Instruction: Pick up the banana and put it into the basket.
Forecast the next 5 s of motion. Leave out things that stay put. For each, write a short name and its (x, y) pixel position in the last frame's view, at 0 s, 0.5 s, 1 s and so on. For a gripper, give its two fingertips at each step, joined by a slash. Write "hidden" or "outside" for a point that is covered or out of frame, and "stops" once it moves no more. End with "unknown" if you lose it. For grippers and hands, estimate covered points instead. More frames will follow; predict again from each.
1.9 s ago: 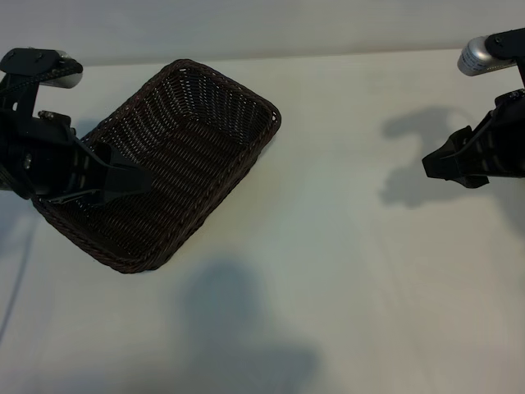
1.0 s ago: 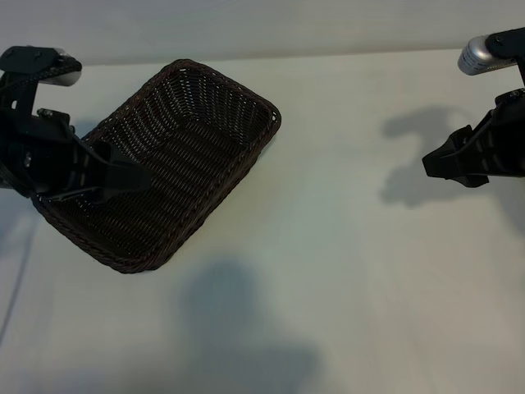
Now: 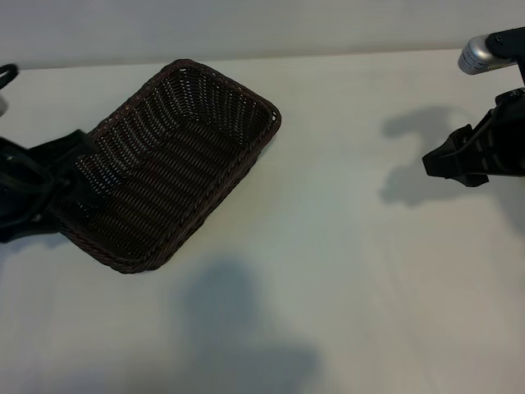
dark brown wicker basket: (160, 166) (160, 166) (160, 166) (160, 166) (163, 161) (179, 146) (200, 126) (230, 138) (261, 156) (281, 168) (280, 170)
robot's left gripper: (56, 222)/(93, 196) (34, 253)/(72, 222) (61, 252)/(94, 221) (78, 258)/(108, 229) (91, 245)/(100, 235) (85, 220)/(94, 212) (90, 158)/(100, 152) (116, 141)/(126, 139) (162, 159)/(171, 157) (180, 177)/(189, 175) (172, 180)/(192, 177)

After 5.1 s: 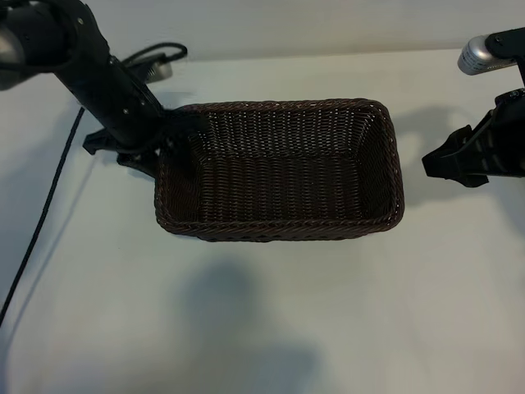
robot's left gripper: (168, 176)/(194, 172) (116, 155)/(155, 153) (6, 137)/(50, 134) outside/(30, 119) outside outside outside outside stops
robot's right gripper: (432, 166)/(466, 153) (432, 166)/(466, 153) (431, 167)/(465, 154) (431, 167)/(465, 154) (431, 167)/(465, 154) (431, 167)/(465, 154) (431, 167)/(465, 155) (431, 166)/(466, 154) (436, 142)/(474, 136) (447, 127)/(486, 121) (519, 143)/outside

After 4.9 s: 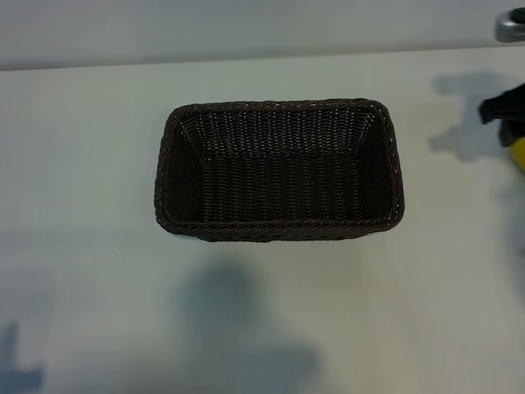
yellow banana: (520, 156) (520, 156) (520, 156) (520, 156) (520, 156) (521, 158) (522, 139) (523, 108) (485, 138) (387, 143) (325, 138)
robot's right gripper: (507, 140)/outside outside outside outside outside outside outside outside (475, 145)/(503, 137) (372, 150)/(394, 133) (315, 147)/(326, 122)

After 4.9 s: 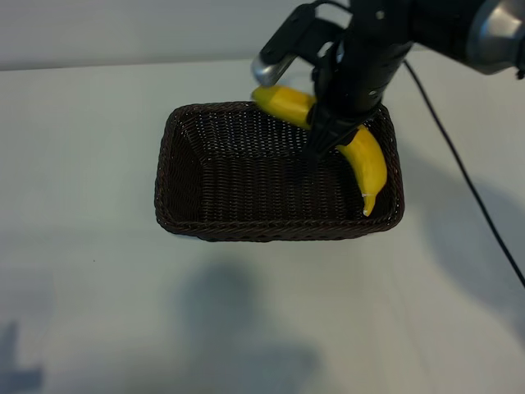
yellow banana: (332, 138) (301, 140) (278, 145) (280, 159) (283, 174) (285, 185) stops
robot's right gripper: (324, 143)/(339, 120) (305, 148)/(309, 120) (276, 152)/(278, 124) (279, 172)/(281, 146) (280, 181)/(285, 145) (290, 172)/(310, 141) (348, 98)/(382, 87) (477, 79)/(516, 79) (505, 91)/outside outside outside

